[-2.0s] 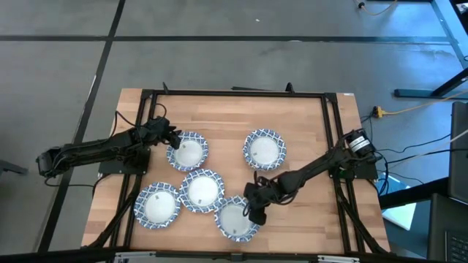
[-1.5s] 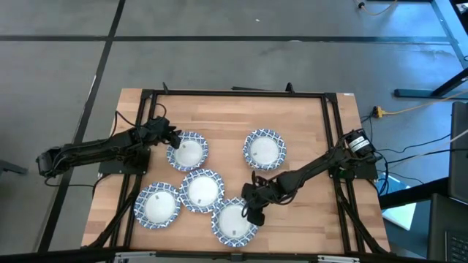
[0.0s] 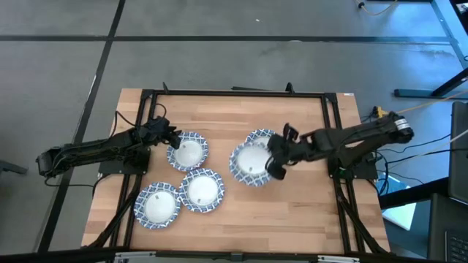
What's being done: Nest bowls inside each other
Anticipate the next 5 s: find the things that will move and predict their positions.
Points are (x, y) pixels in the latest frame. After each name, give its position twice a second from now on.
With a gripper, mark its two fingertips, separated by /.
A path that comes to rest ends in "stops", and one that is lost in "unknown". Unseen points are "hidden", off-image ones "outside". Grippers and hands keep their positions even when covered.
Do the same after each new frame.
blue patterned paper bowl: (252, 163) (260, 151) (265, 147) stops
robot's left gripper: (177, 128)/(181, 131) (177, 129)/(182, 132) (178, 130)/(182, 133) (178, 130)/(182, 133) (178, 130)/(182, 133) (178, 129)/(182, 133) (181, 128)/(185, 133) (183, 125)/(187, 131) (184, 118)/(190, 126) (184, 119)/(190, 127) (179, 130)/(185, 137)
robot's right gripper: (269, 153)/(269, 152) (276, 139)/(276, 138) (278, 135)/(278, 135) (281, 141)/(281, 141) (278, 140)/(280, 138) (273, 119)/(276, 115) (268, 114)/(271, 109) (270, 122)/(273, 116) (269, 118)/(272, 112) stops

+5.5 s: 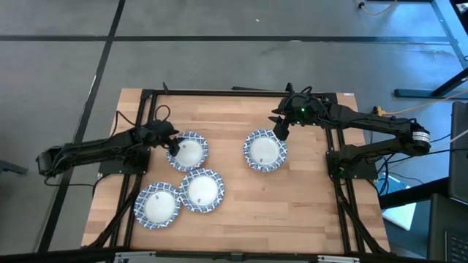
blue patterned paper bowl: (187, 151) (187, 151) (188, 151) (195, 143) (202, 137) (223, 138) (247, 146) (263, 153) stops
robot's left gripper: (179, 133)/(184, 139) (179, 134)/(183, 138) (181, 137)/(182, 138) (187, 128)/(187, 128) (192, 122)/(192, 122) (218, 121)/(218, 121) (245, 126)/(245, 126) (264, 135)/(264, 135) (261, 131)/(261, 132) (261, 128)/(262, 133) (256, 131)/(254, 136)
robot's right gripper: (269, 118)/(272, 112) (269, 118)/(272, 112) (269, 118)/(272, 112) (269, 118)/(272, 112) (281, 119)/(284, 113) (289, 119)/(292, 113) stops

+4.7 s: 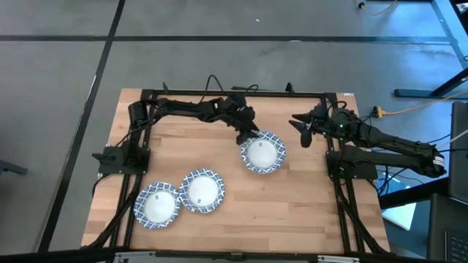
blue patterned paper bowl: (202, 191) (202, 191) (202, 191) (202, 191) (202, 191) (202, 191) (203, 184) (220, 166) (241, 153) (255, 148) (259, 151)
robot's left gripper: (259, 131)/(259, 136) (247, 133)/(245, 139) (222, 148)/(220, 154) (205, 163)/(203, 170) (200, 166)/(199, 173) (199, 169)/(199, 175) (203, 166)/(203, 167) (217, 150)/(217, 150) (237, 130)/(237, 130) (253, 129)/(253, 129) (256, 137)/(256, 137)

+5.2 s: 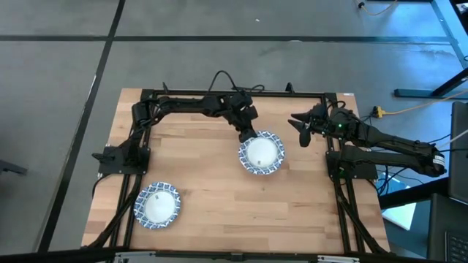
blue patterned paper bowl: (157, 205) (157, 205) (157, 205) (157, 205) (157, 205) (157, 205) (157, 205) (157, 205) (157, 205) (157, 205) (169, 204)
robot's left gripper: (256, 136)/(256, 136) (255, 131)/(256, 136) (245, 116)/(246, 121) (223, 110)/(223, 116) (199, 135)/(200, 141) (195, 145)/(195, 150) (175, 163)/(176, 169) (168, 174)/(167, 181) (163, 182)/(162, 189) (164, 181)/(163, 188) (169, 188)/(169, 188)

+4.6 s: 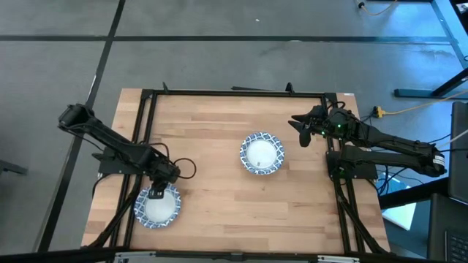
blue patterned paper bowl: (157, 205) (172, 203) (215, 162) (243, 146) (260, 148) stops
robot's left gripper: (164, 182)/(164, 188) (173, 185)/(173, 186) (211, 153)/(211, 153) (235, 132)/(235, 132) (252, 135)/(252, 135) (252, 138)/(252, 138) (254, 135)/(255, 137) (255, 128)/(258, 131) (253, 98)/(255, 103) (223, 95)/(225, 102) (200, 114)/(203, 120)
robot's right gripper: (289, 122)/(291, 117) (289, 122)/(292, 117) (289, 122)/(292, 117) (289, 122)/(292, 117) (289, 122)/(292, 117) (289, 122)/(292, 117) (289, 122)/(292, 117) (289, 122)/(292, 117) (290, 122)/(293, 117) (297, 116)/(300, 110) (291, 126)/(294, 121)

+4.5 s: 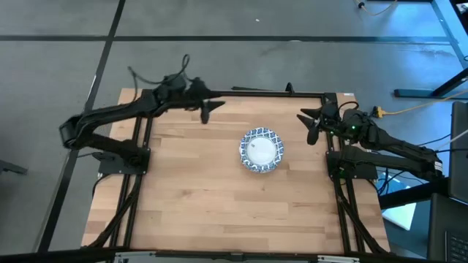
robot's left gripper: (223, 95)/(225, 102) (200, 114)/(203, 120) (193, 132)/(196, 136) (192, 137)/(195, 141) (193, 137)/(196, 141) (188, 141)/(191, 145) (178, 147)/(181, 151) (178, 148)/(182, 151) (178, 148)/(181, 151) (176, 145)/(181, 148) (179, 136)/(183, 140)
robot's right gripper: (297, 116)/(300, 110) (291, 126)/(294, 121) (291, 131)/(294, 127) (291, 131)/(294, 127) (291, 130)/(294, 125) (289, 134)/(291, 129) (290, 137)/(292, 134) (291, 140)/(293, 136) (291, 140)/(293, 137) (290, 141)/(293, 138) (292, 137)/(294, 133)

